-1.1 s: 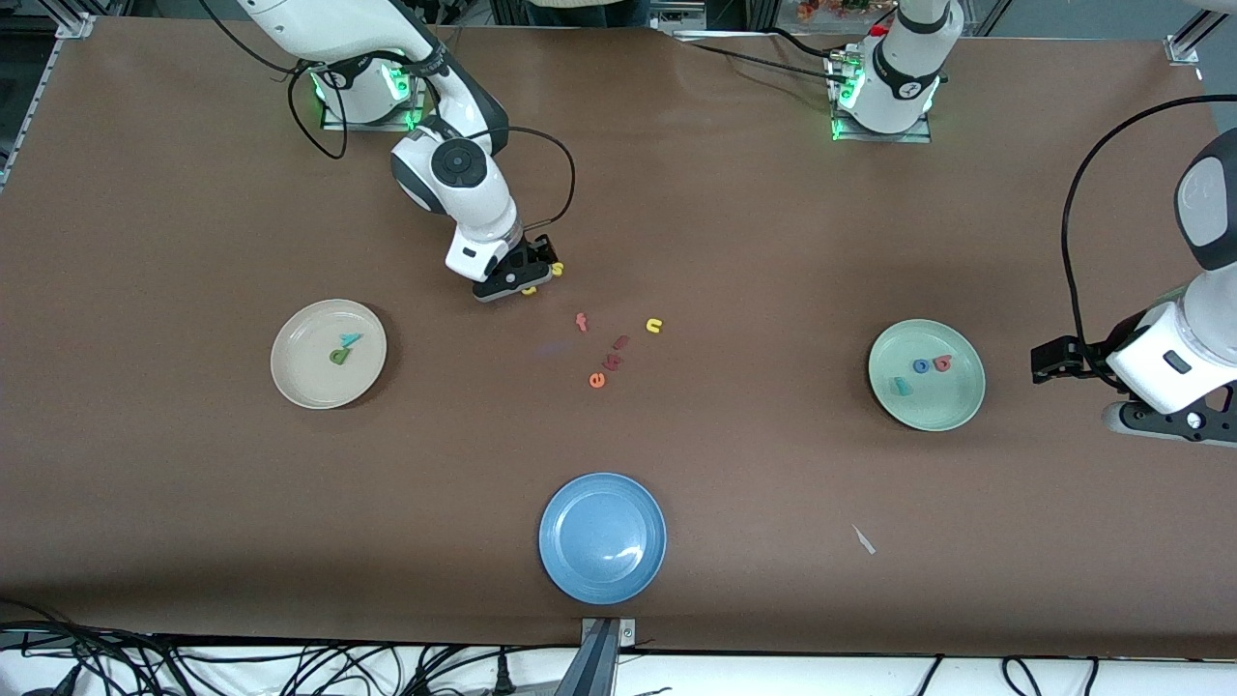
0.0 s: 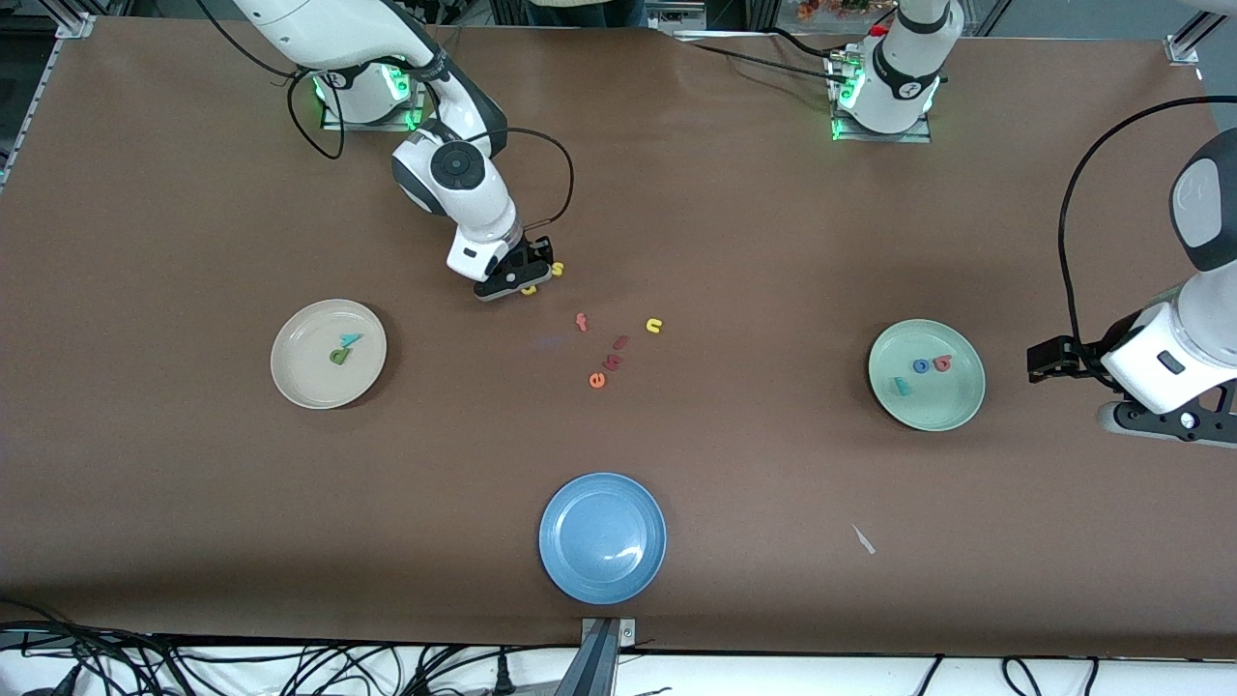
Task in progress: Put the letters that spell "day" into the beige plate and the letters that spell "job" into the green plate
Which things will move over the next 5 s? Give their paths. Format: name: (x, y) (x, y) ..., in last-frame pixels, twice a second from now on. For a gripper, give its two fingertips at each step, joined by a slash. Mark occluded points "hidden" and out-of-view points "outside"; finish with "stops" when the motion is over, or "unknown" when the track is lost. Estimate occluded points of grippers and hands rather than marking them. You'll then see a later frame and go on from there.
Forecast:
small yellow letter: (528, 290) (528, 290) (528, 290) (528, 290) hidden hidden hidden (528, 290) (528, 290) (510, 296) (440, 320)
robot's right gripper: (508, 287)/(539, 276) (509, 288)/(539, 278) (512, 291)/(541, 281) (512, 294)/(541, 283) (508, 297)/(540, 286) (508, 297)/(538, 286) (511, 295)/(540, 285) (516, 293)/(540, 284) (521, 291)/(536, 285) (507, 297)/(520, 292) (428, 321)/(442, 315)

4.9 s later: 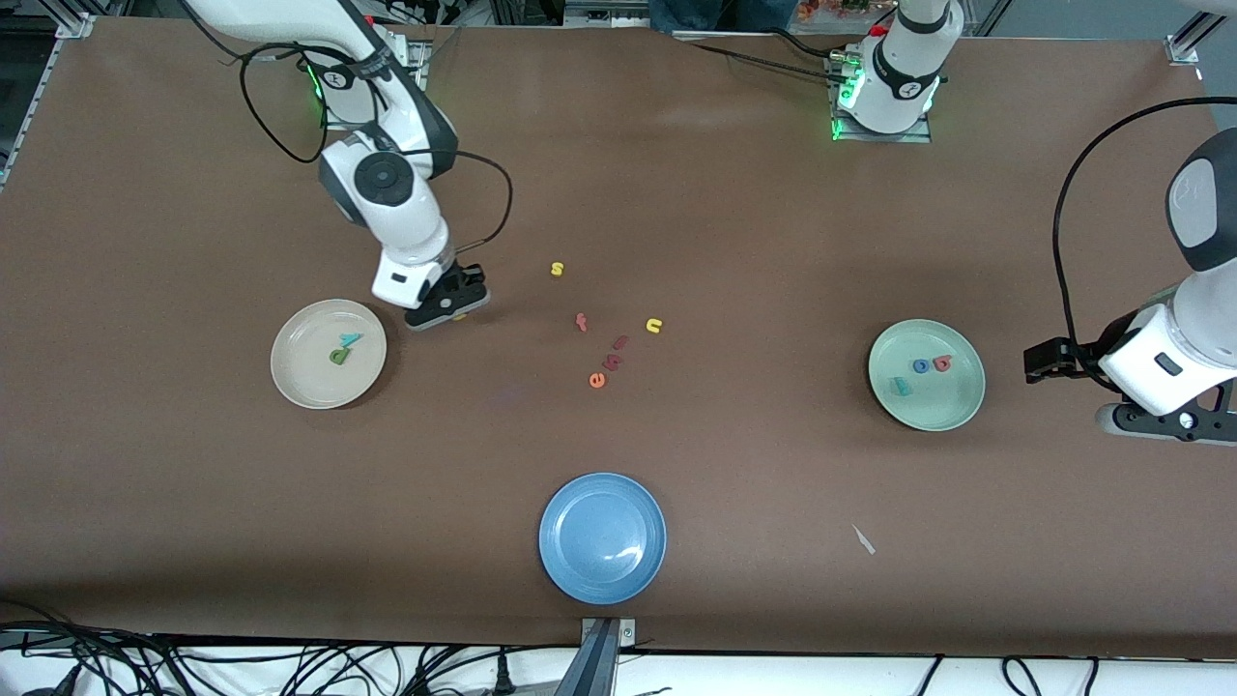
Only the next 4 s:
small yellow letter: (460, 315) (388, 331) (356, 348) (358, 366) stops
robot's right gripper: (447, 316)/(461, 311) (355, 340)/(370, 332) (336, 344)/(354, 335) (329, 348)/(359, 332) (316, 347)/(367, 326) (299, 330)/(358, 314) (246, 272)/(314, 258) (156, 263)/(229, 259) (158, 264)/(232, 259)

